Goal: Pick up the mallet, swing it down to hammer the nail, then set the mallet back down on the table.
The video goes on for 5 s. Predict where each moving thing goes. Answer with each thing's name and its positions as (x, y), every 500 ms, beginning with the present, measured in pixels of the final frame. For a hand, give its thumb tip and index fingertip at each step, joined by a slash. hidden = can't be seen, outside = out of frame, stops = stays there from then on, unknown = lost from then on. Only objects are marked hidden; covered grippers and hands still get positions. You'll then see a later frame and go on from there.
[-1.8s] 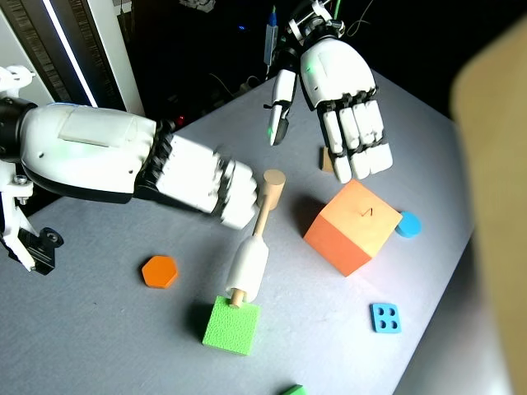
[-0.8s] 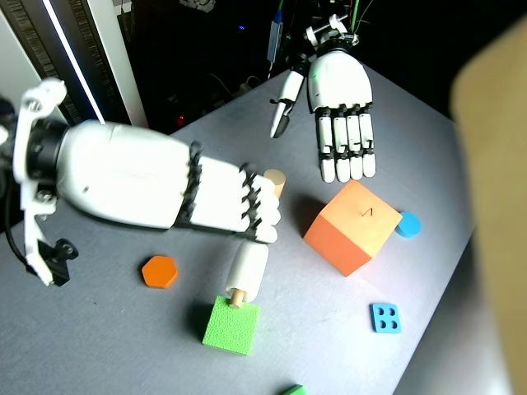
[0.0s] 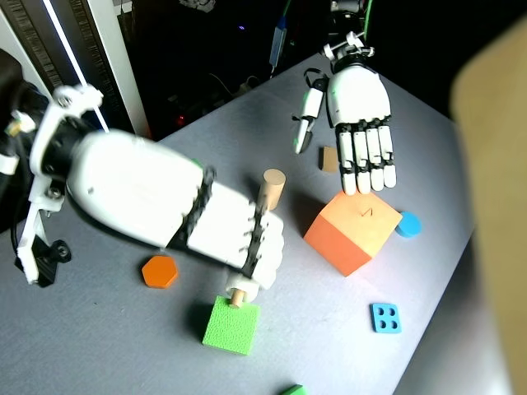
wooden mallet with white grip: (255, 240) (255, 240) (255, 240) (255, 240) (254, 239) (251, 238) (249, 236) (249, 235) (223, 237) (208, 228) (230, 210)
left robot hand: (209, 242)/(279, 224) (230, 268)/(288, 263) (236, 265)/(300, 253) (238, 267)/(301, 258) (237, 270)/(300, 263) (236, 270)/(293, 266) (238, 265)/(275, 261) (245, 260)/(260, 253) (227, 251)/(240, 245) (219, 242)/(234, 241) (246, 226)/(265, 230)

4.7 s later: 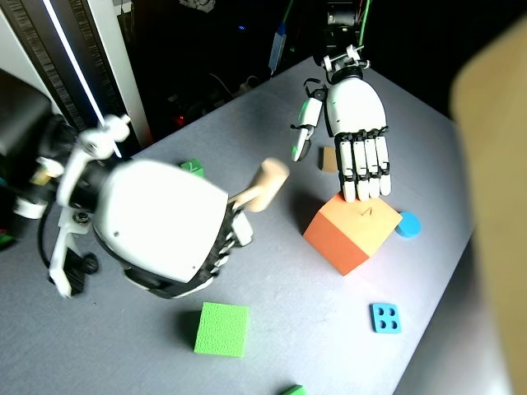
wooden mallet with white grip: (206, 221) (245, 202) (314, 238) (355, 207) (327, 245) (313, 245) (304, 243) (256, 229) (224, 218) (239, 218) (252, 225)
left robot hand: (218, 239)/(236, 241) (265, 218)/(285, 222) (329, 251)/(354, 255) (375, 222)/(395, 226) (335, 258)/(355, 263) (319, 261)/(336, 273) (309, 259)/(325, 270) (267, 243)/(284, 250) (237, 228)/(254, 232) (248, 225)/(263, 229) (255, 235)/(272, 236)
right robot hand: (296, 160)/(350, 201) (296, 160)/(350, 201) (296, 160)/(350, 202) (296, 160)/(350, 202) (296, 160)/(350, 202) (296, 161)/(350, 202) (296, 161)/(350, 202) (296, 161)/(351, 202) (296, 161)/(351, 202) (303, 157)/(362, 198) (305, 142)/(367, 187)

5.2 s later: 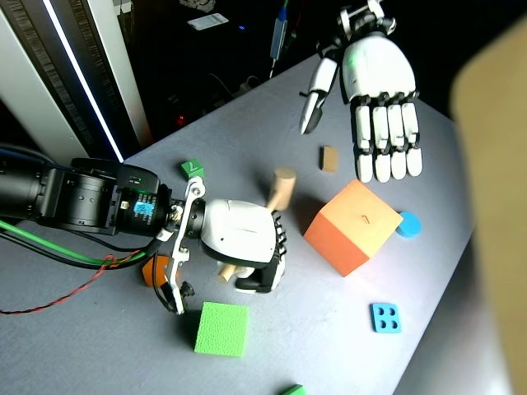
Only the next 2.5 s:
wooden mallet with white grip: (254, 230) (258, 234) (263, 239) stops
left robot hand: (254, 240)/(273, 239) (251, 244)/(299, 250) (251, 259)/(308, 259) (224, 230)/(287, 213) (191, 285)/(242, 240) (178, 243)/(181, 232)
right robot hand: (303, 133)/(365, 181) (292, 122)/(349, 172) (291, 121)/(347, 171) (288, 119)/(342, 169) (296, 126)/(344, 148) (287, 142)/(310, 146)

